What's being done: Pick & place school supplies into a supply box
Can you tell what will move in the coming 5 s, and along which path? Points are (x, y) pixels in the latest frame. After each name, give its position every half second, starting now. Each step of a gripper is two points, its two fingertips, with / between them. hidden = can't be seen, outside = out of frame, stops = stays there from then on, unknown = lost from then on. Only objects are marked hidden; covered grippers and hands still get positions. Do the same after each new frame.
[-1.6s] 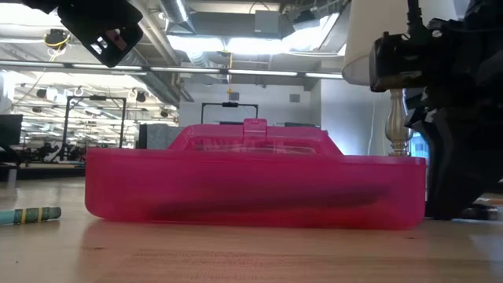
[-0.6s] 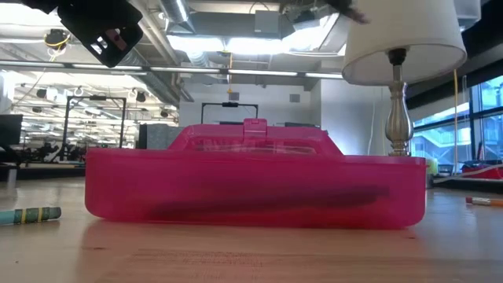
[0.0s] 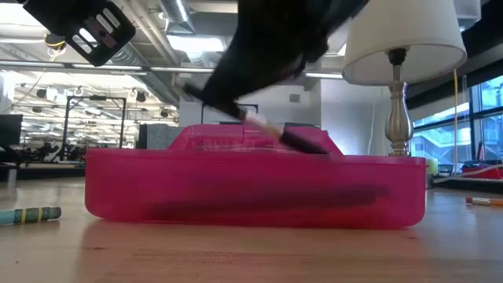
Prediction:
black marker with white label: (255, 119) (255, 146) (254, 172) (253, 193) stops
robot's left gripper: outside outside outside outside outside outside outside outside (12, 155)/outside (47, 150)/(40, 144) (28, 191)/(16, 193)
robot's right gripper: (205, 98)/(208, 100) (208, 148)/(210, 149) (201, 138)/(208, 141) (309, 86)/(294, 91) (473, 55)/(446, 59) outside outside/(486, 7) outside/(486, 9) stops

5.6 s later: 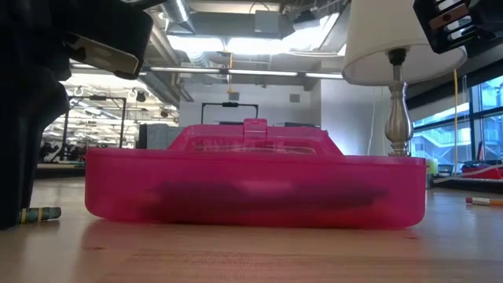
black marker with white label: (253, 193) (253, 193) (253, 193) (253, 193) (253, 193) (253, 193) (253, 193) (250, 192) (243, 192) stops
teal pencil: (24, 216) (17, 218) (37, 162) (64, 91) (90, 20) (197, 41) (246, 98) (237, 152) (229, 189) (228, 199) (228, 200)
robot's left gripper: outside outside outside outside (213, 13)/(213, 11) outside (321, 69)/(322, 68) (316, 147)/(317, 146) (312, 169)/(314, 169) (310, 169)/(317, 169) (292, 80)/(293, 66)
robot's right gripper: outside/(486, 11) outside/(486, 11) outside/(486, 11) outside/(486, 11) outside/(487, 12) outside/(489, 44) outside/(490, 47) outside/(490, 48) outside/(490, 50) outside/(490, 50) outside

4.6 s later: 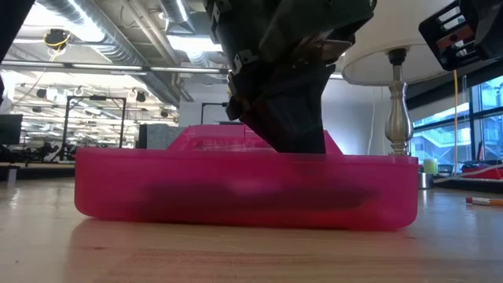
light blue pen: hidden hidden hidden hidden hidden hidden hidden hidden hidden (456, 56) (351, 62)
robot's left gripper: (308, 170)/(318, 169) (281, 42)/(275, 21) outside outside outside outside outside outside stops
robot's right gripper: outside/(490, 50) outside outside outside outside outside outside outside outside outside (400, 78)/(398, 83)

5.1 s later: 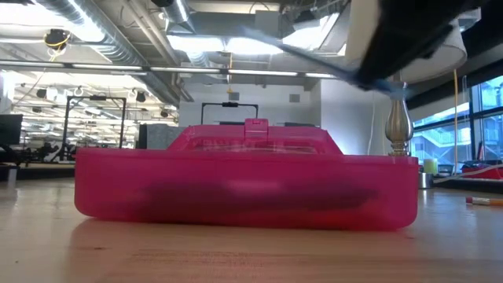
light blue pen: (325, 64) (280, 140) (275, 167) (271, 189) stops
robot's right gripper: (367, 81)/(367, 85) (324, 162)/(324, 163) (328, 172)/(329, 173) (332, 172)/(331, 174) (453, 102)/(446, 100) outside outside (481, 183)/(485, 178) (479, 183)/(483, 179) (477, 185)/(482, 181) (479, 215)/(484, 210)

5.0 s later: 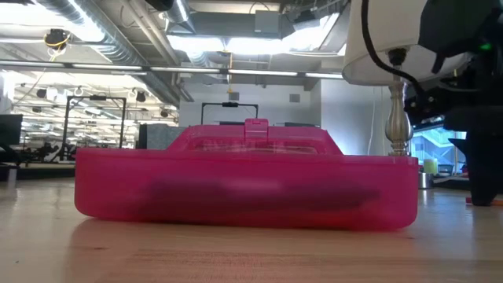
orange pencil: (489, 202) (489, 202) (489, 202) (486, 196) (491, 197) (493, 200) (491, 205) (489, 211) stops
robot's right gripper: (479, 215)/(484, 210) (485, 219)/(485, 216) (485, 215)/(485, 214) (466, 198)/(466, 198) (481, 200)/(481, 200) outside (438, 149)/(437, 150) (442, 101)/(435, 112) (430, 115)/(420, 127) (466, 160)/(456, 162) (475, 209)/(466, 203)

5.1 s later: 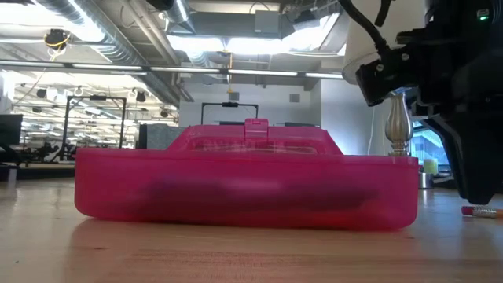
orange pencil: (488, 213) (488, 213) (488, 213) (488, 213) (488, 208) (487, 182) (428, 138) (335, 127) (327, 160) (291, 167) (277, 193)
robot's right gripper: (479, 207)/(470, 201) (467, 209)/(459, 204) (484, 229)/(478, 225) (473, 227)/(472, 226) (471, 216)/(470, 215) (466, 181)/(465, 180) (341, 84)/(340, 85) (243, 61)/(243, 62) (216, 163)/(217, 162) (186, 160)/(186, 160) (285, 110)/(285, 110)

